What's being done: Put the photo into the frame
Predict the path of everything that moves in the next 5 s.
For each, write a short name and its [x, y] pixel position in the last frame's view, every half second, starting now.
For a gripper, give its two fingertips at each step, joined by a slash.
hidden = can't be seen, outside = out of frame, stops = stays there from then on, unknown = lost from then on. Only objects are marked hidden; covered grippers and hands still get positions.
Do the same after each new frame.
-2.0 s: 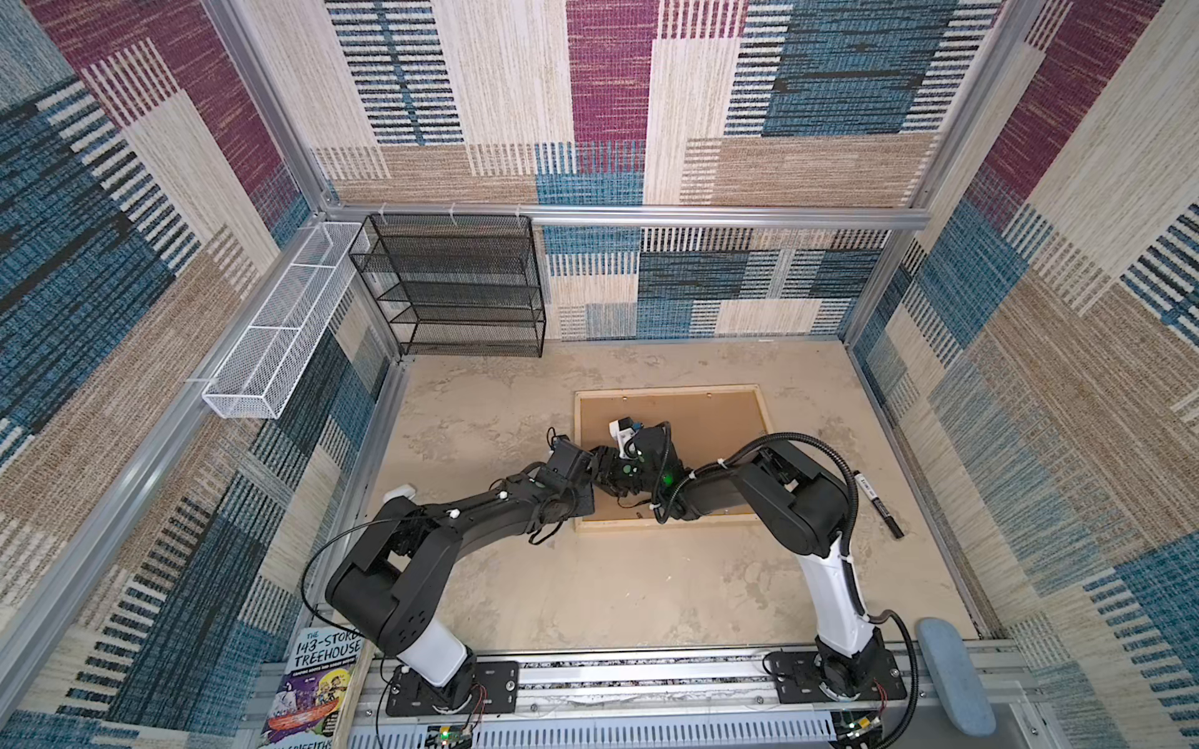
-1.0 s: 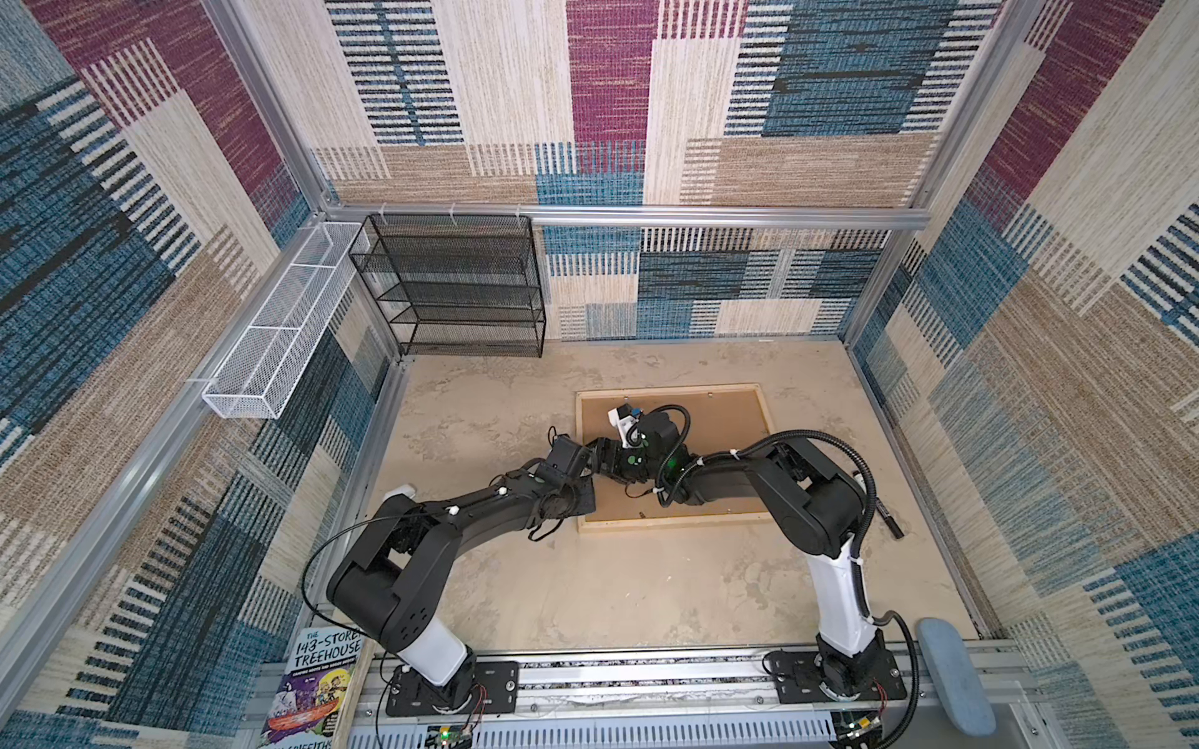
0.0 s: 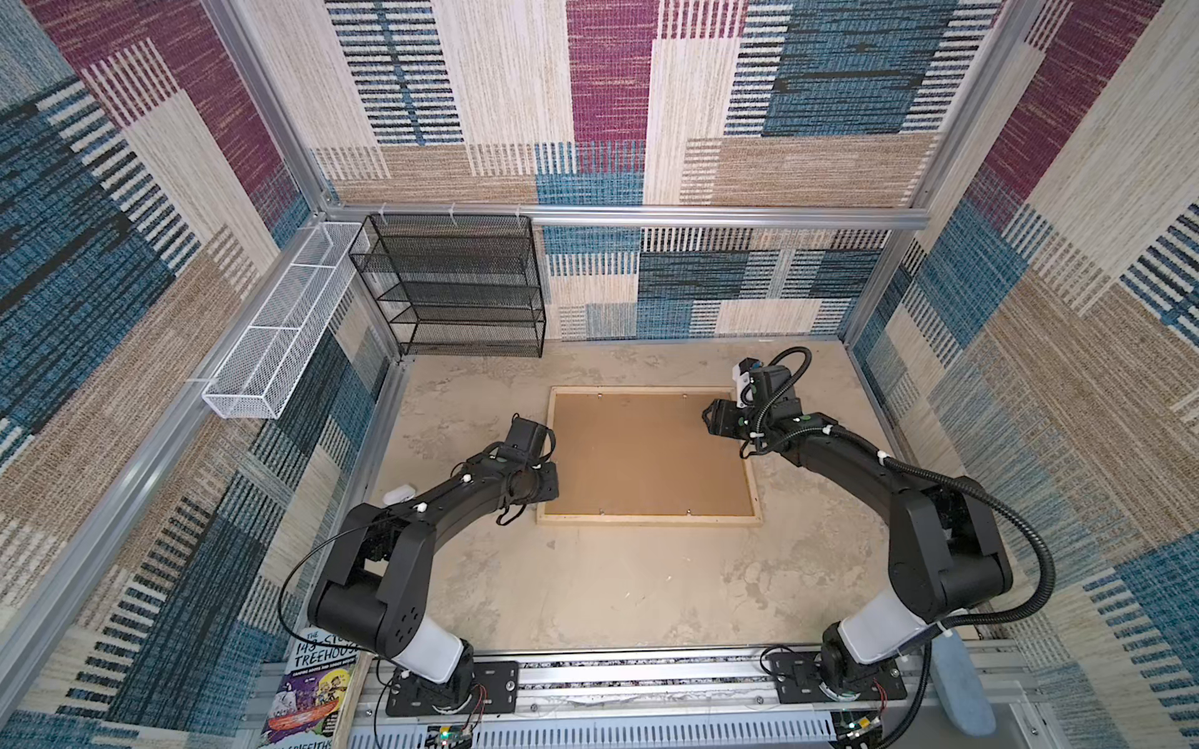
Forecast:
wooden picture frame with photo: [648, 451] [649, 450] [650, 449] [651, 446] [654, 438] [656, 436] stops
robot's left gripper: [535, 488]/[550, 486] [534, 480]/[551, 477] [543, 482]/[560, 480] [590, 489]/[608, 494] [638, 522]/[652, 540] [663, 514]/[674, 530] [670, 507]/[680, 523] [672, 499]/[679, 511] [671, 495]/[676, 503] stops
robot's right gripper: [704, 414]/[729, 418] [737, 447]/[752, 448] [743, 451]/[750, 451] [748, 442]/[753, 443] [750, 424]/[756, 424] stops

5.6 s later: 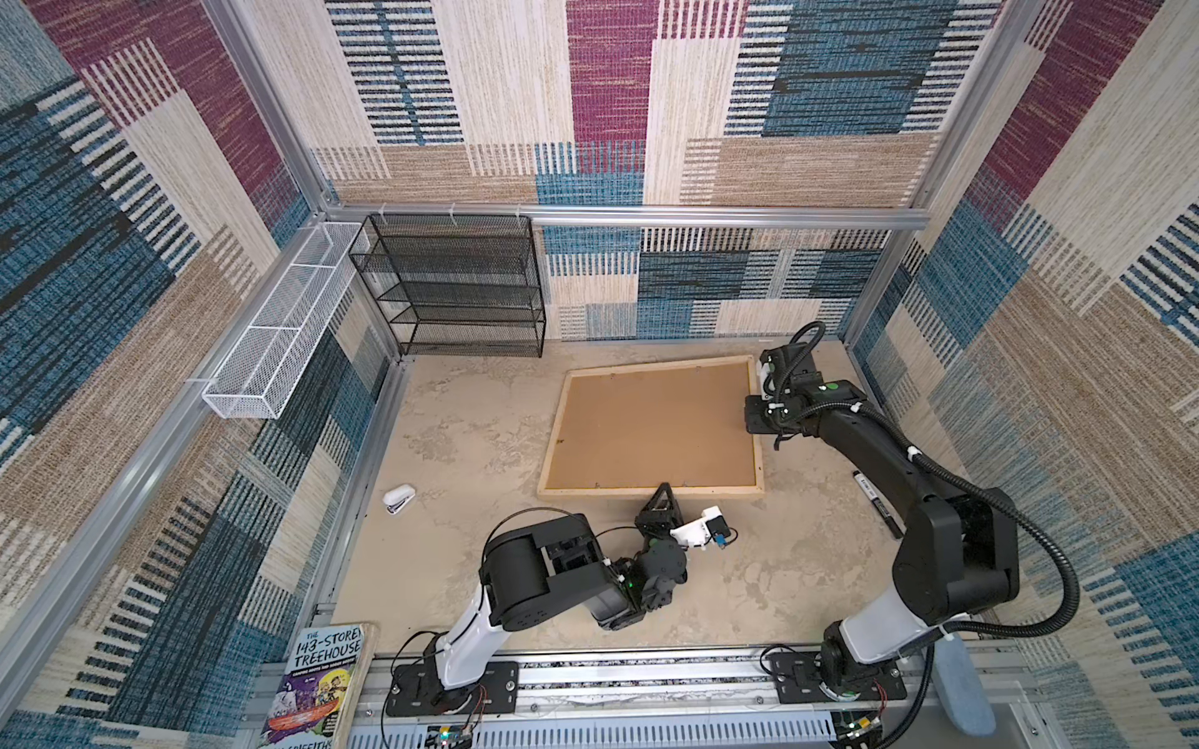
wooden picture frame with photo: [656, 425] [653, 411] [649, 398] [646, 384] [632, 386] [620, 391] [610, 405] [611, 438] [629, 448] [642, 464] [654, 477]
robot's left gripper: [665, 483]/[669, 490] [667, 475]/[671, 481] [669, 435]/[675, 443] [654, 411]/[661, 420] [645, 382]/[655, 391] [640, 349]/[652, 357] [612, 342]/[625, 345] [599, 362]/[610, 361] [589, 376]/[599, 373] [585, 409]/[594, 405] [587, 425]/[595, 421]
robot's right gripper: [751, 419]/[757, 419] [753, 409]/[778, 411] [812, 397]/[844, 406] [828, 392]/[860, 404] [821, 396]/[852, 407] [812, 399]/[842, 409] [805, 402]/[835, 412] [801, 404]/[830, 414] [781, 420]/[812, 433] [743, 446]/[766, 457] [730, 454]/[754, 467]

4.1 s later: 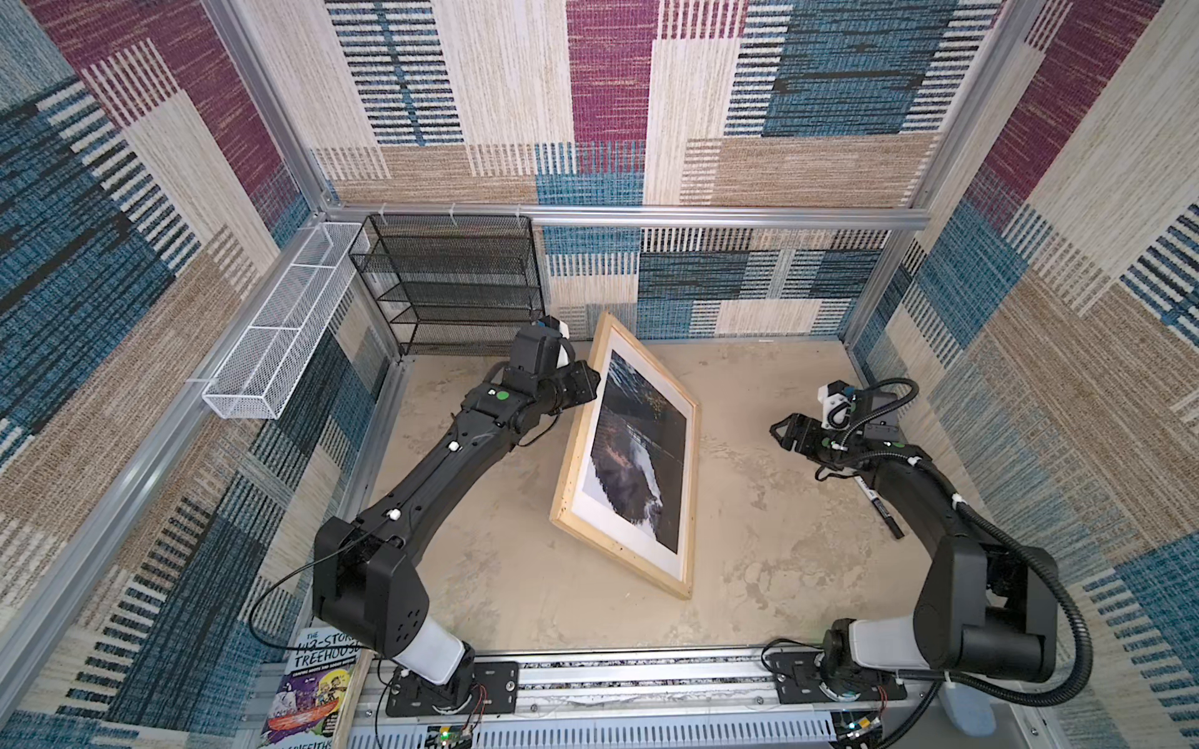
wooden picture frame with photo: [631, 451] [645, 467] [656, 479] [662, 490] [661, 494] [658, 494] [663, 485] [669, 473] [662, 485] [651, 504] [650, 506]
robot's left gripper: [589, 380]/[598, 377] [583, 416]/[592, 413] [588, 430]/[596, 426] [584, 450]/[594, 446] [579, 457]/[591, 452] [576, 463]/[590, 456] [578, 466]/[588, 460] [589, 500]/[599, 495] [608, 552]/[621, 548] [592, 467]/[619, 466] [644, 387]/[663, 388]
robot's right gripper: [771, 428]/[801, 442] [739, 448]/[762, 460] [729, 453]/[754, 467] [725, 452]/[750, 466] [723, 448]/[747, 462] [718, 445]/[740, 457] [709, 426]/[731, 438] [671, 394]/[692, 399] [619, 405]/[639, 403] [633, 397]/[661, 394] [674, 501]/[691, 497]

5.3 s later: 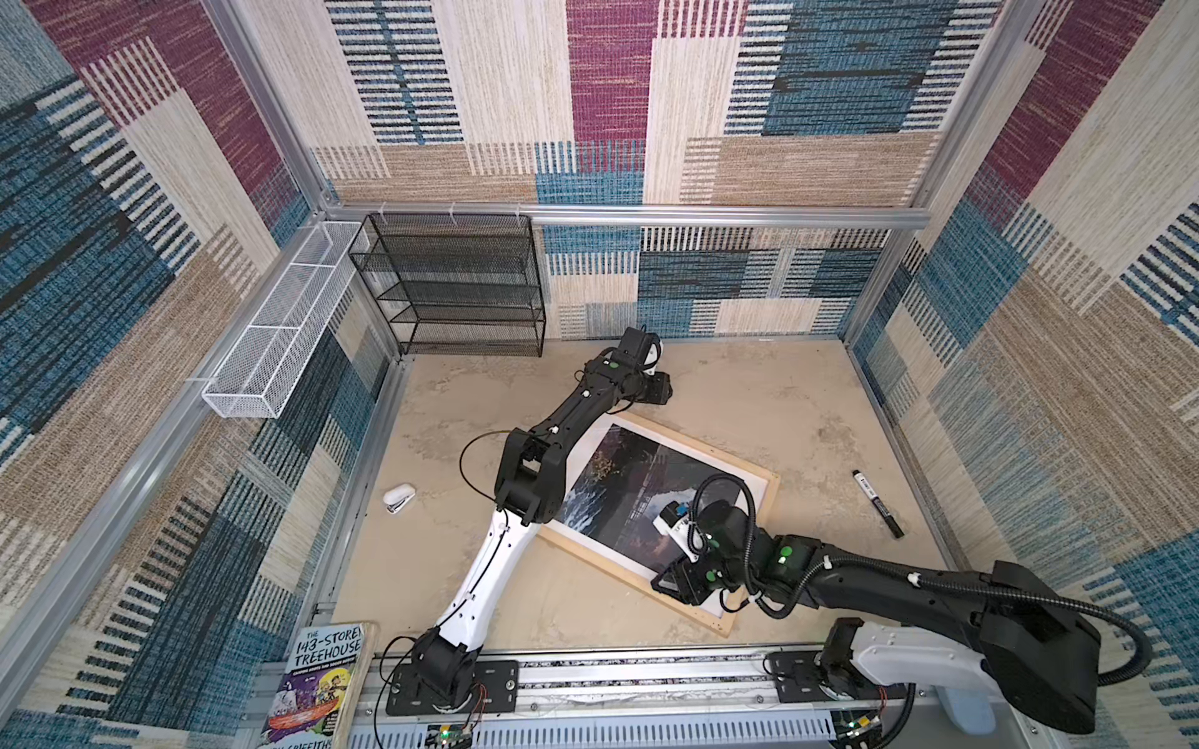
wooden picture frame with photo: [650, 506] [650, 502] [647, 482] [634, 457] [627, 458] [626, 458] [638, 456] stops
robot's left gripper: [654, 391]/[672, 392] [649, 400]/[664, 402] [615, 413]/[627, 415] [575, 470]/[588, 472] [534, 419]/[550, 419] [514, 433]/[529, 433] [532, 479]/[548, 480] [543, 508]/[559, 509] [478, 440]/[528, 435] [433, 490]/[481, 481] [446, 451]/[491, 445]
robot's right gripper: [653, 586]/[663, 578] [649, 620]/[654, 615] [677, 573]/[686, 571] [703, 501]/[716, 502] [707, 499]/[722, 499] [708, 491]/[723, 492] [720, 464]/[735, 466] [722, 459]/[738, 461] [788, 415]/[834, 430] [789, 443]/[837, 451] [794, 432]/[844, 437]

